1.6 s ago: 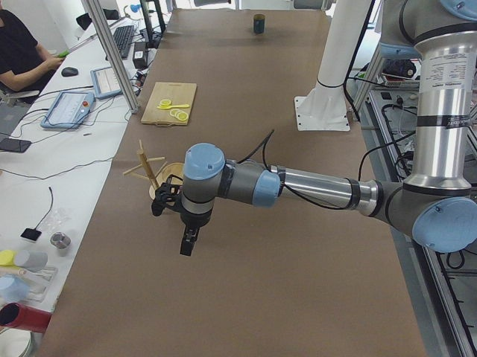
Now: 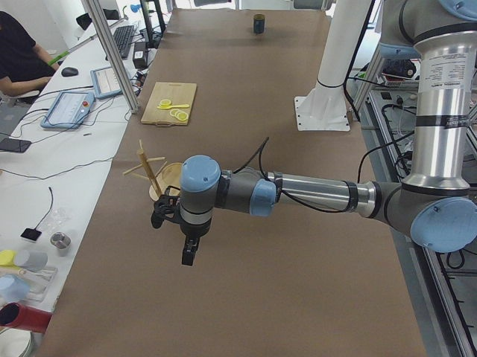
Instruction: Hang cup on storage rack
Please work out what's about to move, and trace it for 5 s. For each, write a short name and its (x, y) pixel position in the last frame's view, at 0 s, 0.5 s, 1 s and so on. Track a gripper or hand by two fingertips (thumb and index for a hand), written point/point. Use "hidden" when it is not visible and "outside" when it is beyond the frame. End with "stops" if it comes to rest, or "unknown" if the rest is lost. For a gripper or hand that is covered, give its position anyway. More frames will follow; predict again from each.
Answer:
dark blue mug with yellow inside: (259, 24) (259, 24) (259, 24) (259, 24) (259, 24) (259, 24) (259, 24) (259, 24) (259, 24) (259, 24) (233, 13)
robot's right gripper: (230, 5)/outside (231, 5)/outside (243, 6)/(246, 0) (258, 8)/(261, 3) (259, 11)/(263, 6) (257, 14)/(262, 9) (257, 15)/(261, 11) (257, 17)/(261, 13) (258, 19)/(262, 16) (259, 19)/(259, 19) (240, 8)/(240, 8)

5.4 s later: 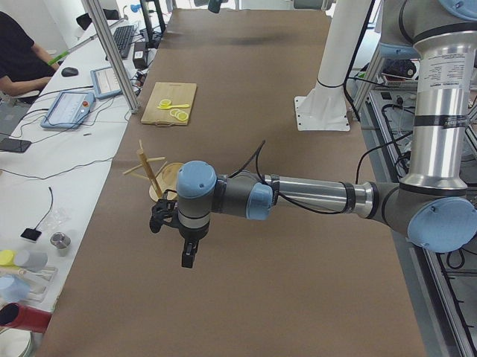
dark blue mug with yellow inside: (215, 4) (203, 20) (212, 47) (222, 74) (229, 89) (235, 96) (236, 101) (237, 106) stops
robot's left gripper: (189, 263)/(196, 236) (187, 260)/(194, 233) (186, 254)/(193, 227) (187, 253)/(194, 226) (188, 254)/(195, 227) (188, 255)/(195, 227) (189, 256)/(196, 229) (190, 254)/(197, 227) (188, 220)/(196, 194) (192, 163)/(199, 139) (194, 126)/(202, 104)
robot's right gripper: outside (194, 12)/(194, 12) (206, 58)/(205, 58) (217, 80)/(217, 79) (223, 89)/(222, 88) (229, 94)/(228, 94) (232, 100)/(231, 99) (236, 101)/(227, 96) (229, 87)/(216, 81) (218, 70)/(209, 64) (210, 56)/(204, 51)

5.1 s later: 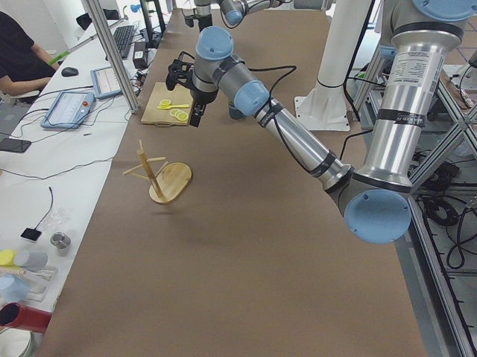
hand on the right: (57, 63)/(59, 68) (57, 63)/(59, 68) (58, 61)/(61, 64) (60, 57)/(64, 57) (61, 54)/(68, 51) (62, 53)/(68, 51) (63, 52)/(68, 51) (62, 53)/(67, 52) (59, 55)/(65, 53) stops
robot's left gripper: (195, 124)/(203, 102) (204, 114)/(215, 95) (216, 112)/(227, 97) (232, 113)/(241, 99) (246, 116)/(253, 103) (248, 118)/(255, 106) (248, 117)/(255, 105) (248, 114)/(253, 105) (246, 108)/(247, 107) (243, 112)/(247, 105) (241, 116)/(248, 104)
robot's right gripper: (209, 54)/(204, 49) (207, 36)/(205, 30) (206, 34)/(205, 26) (206, 40)/(206, 32) (206, 41)/(207, 33) stops

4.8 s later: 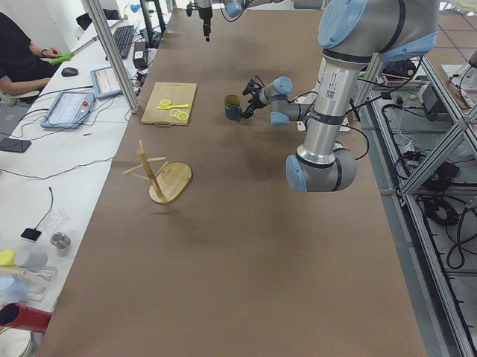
dark blue mug with yellow inside: (233, 107) (233, 107) (233, 107) (232, 107) (230, 105) (223, 99) (210, 87) (197, 82) (180, 84) (161, 88) (154, 96)
robot's left gripper: (242, 115)/(248, 104) (239, 116)/(246, 104) (235, 114)/(242, 102) (237, 115)/(242, 106) (237, 109)/(240, 105) (234, 105)/(235, 102) (222, 92)/(223, 89) (206, 82)/(206, 78) (188, 88)/(187, 84) (172, 87)/(171, 83) (166, 97)/(164, 94)

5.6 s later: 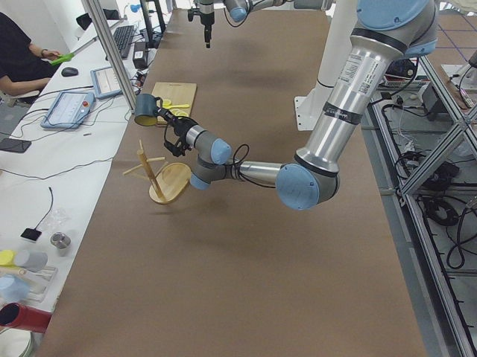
dark blue mug with yellow inside: (147, 109) (147, 118) (147, 126) (146, 133) (145, 140) (145, 144) (145, 147) stops
hand on the left: (52, 77)/(55, 80) (52, 77)/(55, 79) (52, 75)/(56, 77) (52, 70)/(57, 72) (51, 66)/(59, 67) (51, 64)/(59, 66) stops
robot's left gripper: (158, 112)/(156, 110) (157, 121)/(155, 119) (159, 130)/(157, 128) (159, 135)/(156, 134) (157, 140)/(154, 139) (157, 142)/(154, 141) (160, 143)/(152, 140) (168, 137)/(155, 132) (181, 131)/(169, 124) (177, 122)/(174, 103) (155, 144)/(164, 114)
robot's right gripper: (207, 51)/(208, 42) (207, 51)/(208, 43) (207, 52)/(208, 43) (208, 53)/(209, 45) (208, 54)/(210, 46) (208, 54)/(210, 46) (208, 55)/(210, 46) (208, 53)/(210, 44) (208, 49)/(210, 41) (210, 39)/(211, 31) (215, 31)/(216, 22)

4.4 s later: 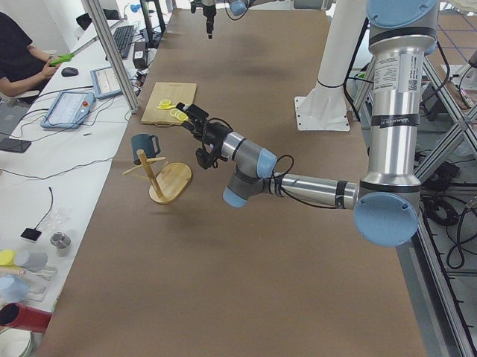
hand on the left: (51, 61)/(58, 65) (50, 60)/(57, 66) (50, 63)/(58, 67) (51, 64)/(58, 67) (50, 63)/(57, 67) (52, 66)/(57, 69) (52, 68)/(57, 70) (53, 69)/(57, 71) (53, 71)/(56, 73) (52, 74)/(55, 75) (51, 75)/(55, 77)
robot's left gripper: (184, 122)/(178, 106) (160, 135)/(167, 106) (144, 173)/(151, 144) (134, 215)/(142, 192) (131, 242)/(144, 220) (142, 248)/(157, 225) (175, 250)/(184, 225) (195, 244)/(200, 218) (201, 245)/(206, 219) stops
robot's right gripper: (209, 42)/(210, 33) (214, 32)/(215, 24) (219, 28)/(219, 19) (222, 21)/(222, 13) (227, 14)/(228, 6) (230, 11)/(231, 5) stops

